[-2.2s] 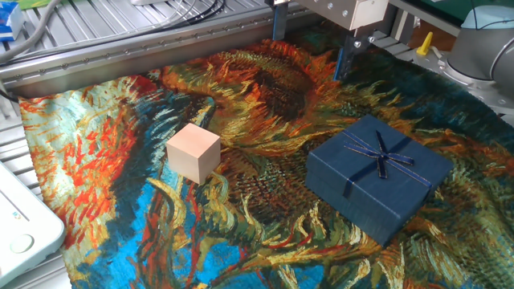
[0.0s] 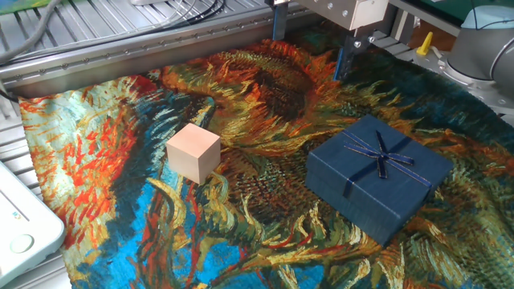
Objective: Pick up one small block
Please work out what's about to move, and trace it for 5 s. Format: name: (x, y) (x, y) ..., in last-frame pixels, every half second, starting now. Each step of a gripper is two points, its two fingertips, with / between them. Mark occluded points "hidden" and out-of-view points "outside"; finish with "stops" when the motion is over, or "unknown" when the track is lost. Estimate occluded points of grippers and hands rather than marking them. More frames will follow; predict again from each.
parallel gripper with blue fingers: (278, 39)/(340, 79) (282, 42)/(341, 79) (287, 45)/(338, 77) (296, 51)/(330, 72) (304, 58)/(320, 67) (309, 62)/(315, 65) (309, 63)/(315, 65) (309, 63)/(315, 65) (309, 63)/(315, 65) (310, 62)/(315, 64) (312, 59)/(318, 62)

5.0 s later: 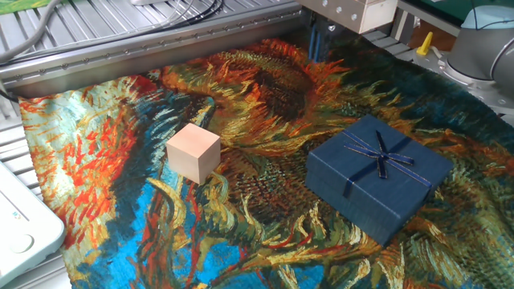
parallel gripper with blue fingers: (312, 59)/(318, 62) (316, 59)/(322, 61) (319, 58)/(325, 61) (312, 61)/(317, 65) (307, 64)/(312, 67) (304, 69)/(309, 72) (300, 78)/(306, 81) (285, 104)/(291, 107) (246, 138)/(253, 141) (203, 150)/(209, 152) (192, 141)/(198, 144)

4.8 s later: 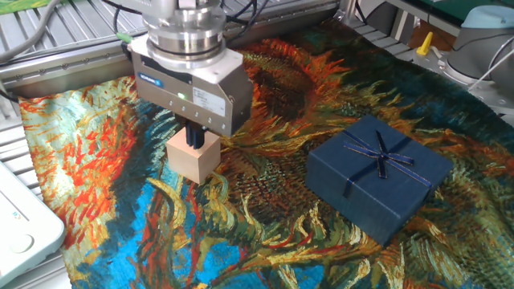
parallel gripper with blue fingers: (191, 145)/(198, 148) (193, 135)/(199, 137) (191, 132)/(197, 135) (190, 131)/(198, 134) (191, 132)/(204, 136) (185, 129)/(211, 137) (178, 127)/(218, 140) (175, 126)/(213, 143) (172, 130)/(211, 149) (165, 132)/(213, 155) (166, 138)/(213, 162)

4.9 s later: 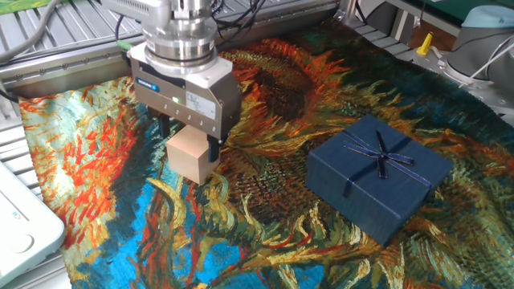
small wooden cube: (194, 153) (194, 153) (194, 153) (194, 153) (194, 153) (194, 153) (193, 153) (191, 151) (195, 148) (193, 144) (197, 132)
parallel gripper with blue fingers: (165, 137)/(213, 161) (167, 142)/(214, 165) (169, 142)/(216, 166) (171, 142)/(218, 165) (173, 141)/(217, 164) (177, 144)/(212, 162) (177, 144)/(210, 161) (176, 143)/(208, 161) (180, 138)/(210, 157) (180, 132)/(209, 153) (183, 120)/(213, 142)

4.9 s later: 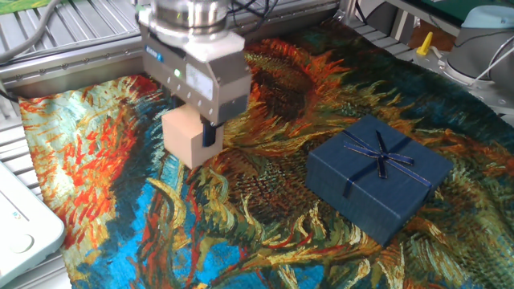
small wooden cube: (193, 136) (214, 119) (232, 106) (247, 103) (255, 101) (261, 94) (271, 94) (275, 102) (276, 119) (273, 133) (269, 139)
parallel gripper with blue fingers: (179, 124)/(208, 145) (201, 106)/(231, 129) (219, 94)/(249, 117) (234, 92)/(263, 115) (242, 89)/(270, 111) (248, 82)/(276, 105) (258, 82)/(285, 105) (263, 89)/(289, 113) (264, 106)/(291, 131) (261, 120)/(289, 147) (257, 126)/(286, 153)

